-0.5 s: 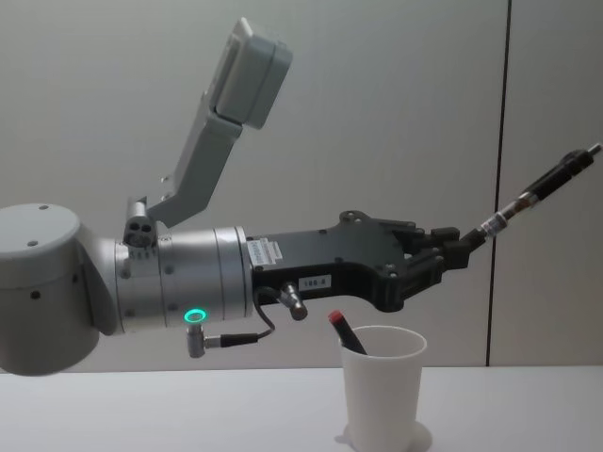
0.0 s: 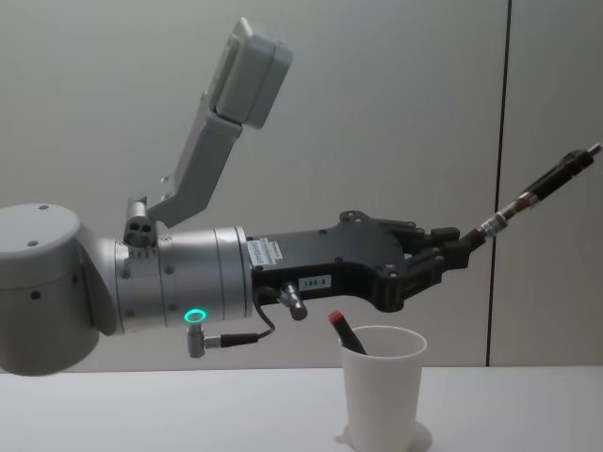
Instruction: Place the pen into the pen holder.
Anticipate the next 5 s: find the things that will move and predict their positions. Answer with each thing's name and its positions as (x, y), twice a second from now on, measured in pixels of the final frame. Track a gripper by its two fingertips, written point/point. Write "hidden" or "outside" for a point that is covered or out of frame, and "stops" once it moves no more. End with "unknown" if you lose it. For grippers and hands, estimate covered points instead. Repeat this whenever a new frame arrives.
left gripper: (457, 236)/(466, 254) (457, 236)/(466, 254) (457, 236)/(466, 254) (457, 236)/(466, 254) (457, 236)/(466, 254) (457, 236)/(466, 254) (457, 236)/(466, 254) (457, 236)/(467, 254) (457, 235)/(469, 255) (453, 232)/(479, 263) (447, 225)/(492, 272)
right gripper: outside outside (562, 170)/(601, 228) (545, 162)/(591, 223) (539, 152)/(585, 218) (534, 148)/(581, 217) (538, 156)/(569, 204) (544, 163)/(559, 190) (551, 161)/(557, 177) (552, 155)/(558, 170) (553, 146)/(559, 160)

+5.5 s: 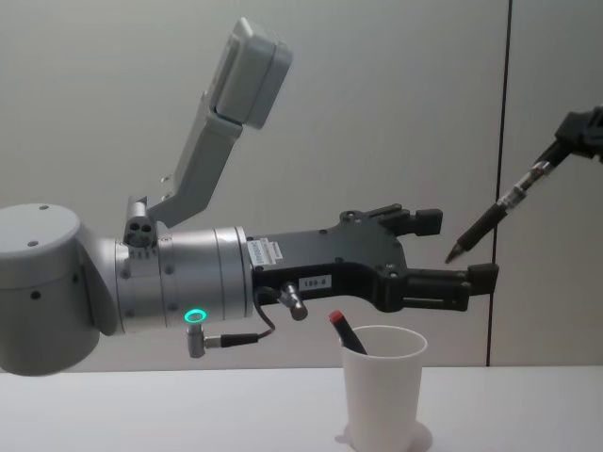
black ballpoint pen: (520, 189) (514, 181) (508, 172) (487, 180) (456, 198) (432, 219) (413, 242) (401, 291) (400, 378) stops
right gripper: (560, 129)/(565, 142) (548, 123)/(554, 135) (536, 118)/(542, 128) (510, 128)/(516, 136) (476, 147)/(481, 153) (447, 170)/(453, 175) (423, 195)/(429, 200) (404, 217)/(411, 218) (392, 234)/(402, 226) (385, 238)/(409, 226) (385, 238)/(414, 227)

